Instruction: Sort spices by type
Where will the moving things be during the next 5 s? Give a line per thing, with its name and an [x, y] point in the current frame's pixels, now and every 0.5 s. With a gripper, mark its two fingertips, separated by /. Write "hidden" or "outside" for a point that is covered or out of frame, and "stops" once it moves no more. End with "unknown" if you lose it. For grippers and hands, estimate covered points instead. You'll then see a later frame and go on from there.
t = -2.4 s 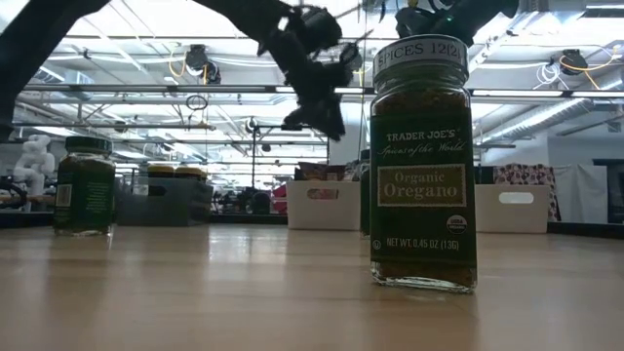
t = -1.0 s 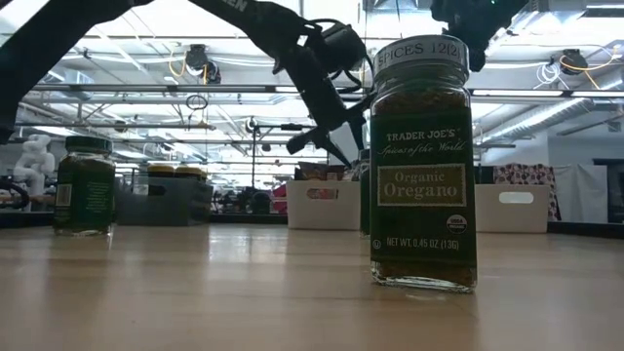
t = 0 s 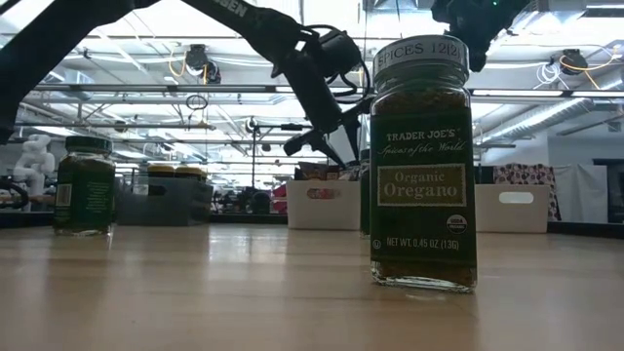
red-orange taco seasoning packet: [327, 192] [326, 192] [324, 192] [318, 183] [309, 185] [311, 186] stops
robot's left gripper: [346, 167]/[359, 161] [347, 177]/[354, 174] [332, 180]/[332, 179] [320, 157]/[320, 157] [299, 161]/[299, 161] [302, 159]/[303, 159] [305, 141]/[305, 143] [348, 123]/[348, 125] [352, 146]/[350, 149] [346, 160]/[344, 162] [342, 171]/[340, 173]

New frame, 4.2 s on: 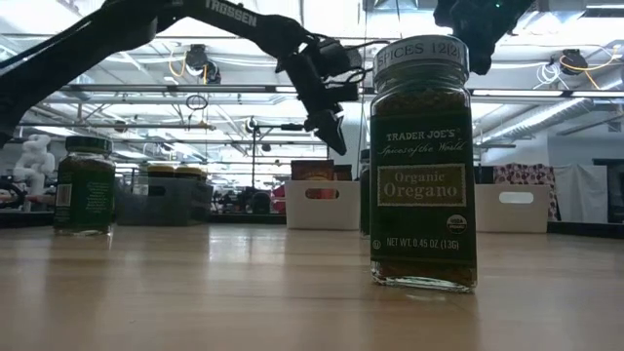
brown seasoning packet with white label: [331, 194] [331, 194] [334, 191] [347, 169] [341, 138] [335, 129] [312, 128] [269, 131] [271, 129] [288, 127] [308, 130]
robot's left gripper: [346, 150]/[345, 153] [344, 168]/[342, 170] [339, 172]/[339, 172] [353, 150]/[353, 150] [350, 101]/[350, 101] [343, 103]/[343, 103] [345, 65]/[345, 65] [283, 84]/[283, 84] [274, 104]/[274, 104] [300, 98]/[300, 98] [314, 109]/[314, 109]

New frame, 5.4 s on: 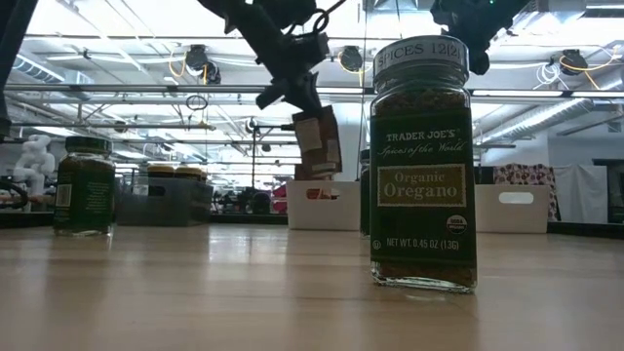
brown seasoning packet with white label: [318, 141] [317, 152] [316, 163] [310, 176] [309, 183] [311, 187] stops
robot's left gripper: [322, 117]/[322, 117] [314, 129]/[314, 129] [322, 139]/[322, 139] [314, 153]/[314, 153] [316, 158]/[314, 160] [319, 148]/[315, 153] [311, 114]/[307, 119] [305, 130]/[316, 121] [306, 158]/[320, 151] [306, 173]/[320, 168] [308, 178]/[321, 175]

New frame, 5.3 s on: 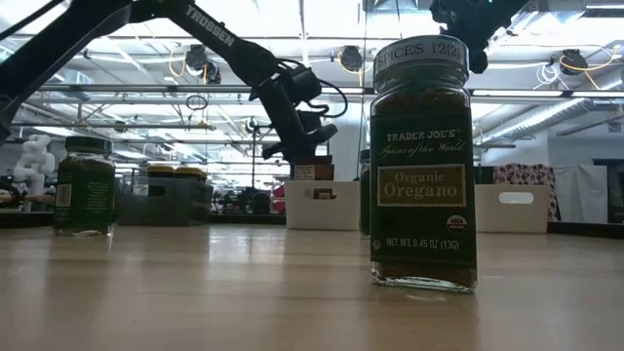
robot's left gripper: [314, 176]/[316, 176] [330, 167]/[330, 167] [327, 168]/[327, 168] [320, 168]/[321, 169] [318, 141]/[320, 143] [314, 87]/[317, 85] [286, 26]/[289, 21] [266, 40]/[269, 36] [254, 39]/[257, 35] stops
robot's right gripper: [423, 87]/[423, 87] [423, 87]/[423, 87] [422, 87]/[422, 87] [422, 87]/[422, 87] [422, 90]/[422, 90] [401, 127]/[401, 127] [391, 187]/[391, 187] [377, 208]/[377, 208] [366, 204]/[366, 204] [359, 198]/[359, 198] [356, 194]/[356, 194]

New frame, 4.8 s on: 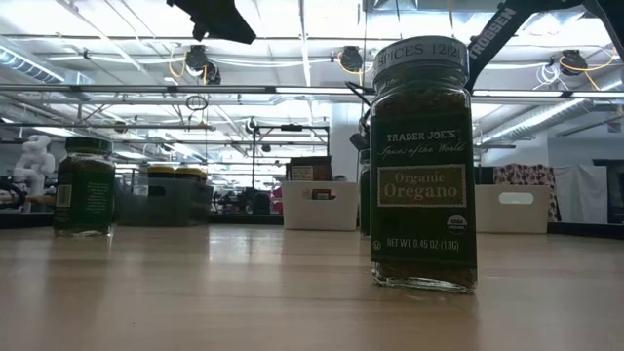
robot's left gripper: [253, 41]/[256, 37] [252, 42]/[255, 38] [247, 37]/[250, 31] [182, 53]/[180, 41] [182, 54]/[179, 44] [216, 60]/[212, 52] [216, 87]/[207, 78] [184, 68]/[173, 56] [192, 53]/[182, 43] [195, 53]/[185, 43] [198, 54]/[188, 45]
robot's right gripper: [358, 197]/[358, 197] [354, 191]/[354, 191] [364, 172]/[364, 172] [369, 81]/[369, 81] [367, 43]/[365, 53] outside/[354, 18] outside/[344, 7] [315, 10]/[320, 36] [352, 72]/[352, 87] [366, 134]/[361, 144] [371, 171]/[367, 171]

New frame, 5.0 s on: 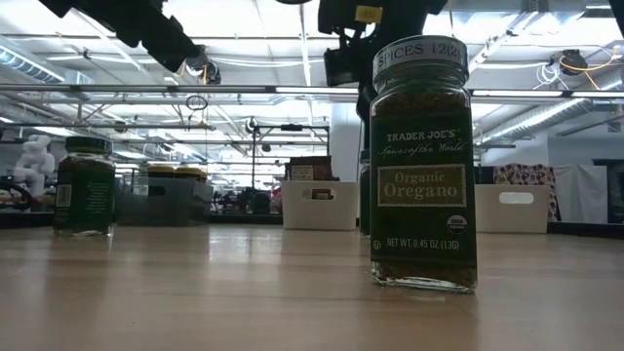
green-labelled glass spice jar: [378, 193] [378, 193] [378, 193] [378, 193] hidden hidden hidden hidden hidden [474, 163] [472, 176]
robot's left gripper: [198, 54]/[188, 45] [198, 55]/[189, 46] [198, 55]/[189, 46] [198, 54]/[189, 44] [205, 50]/[198, 41] [209, 52]/[202, 43] [214, 56]/[210, 48] [214, 58]/[211, 50] stops
robot's right gripper: [371, 171]/[367, 171] [369, 173]/[368, 176] [370, 174]/[369, 176] [369, 182]/[369, 184] [387, 153]/[387, 157] [405, 117]/[413, 122] [441, 120]/[453, 122] [454, 130]/[470, 130] [470, 148]/[486, 147] [472, 161]/[488, 159] [470, 170]/[486, 168]

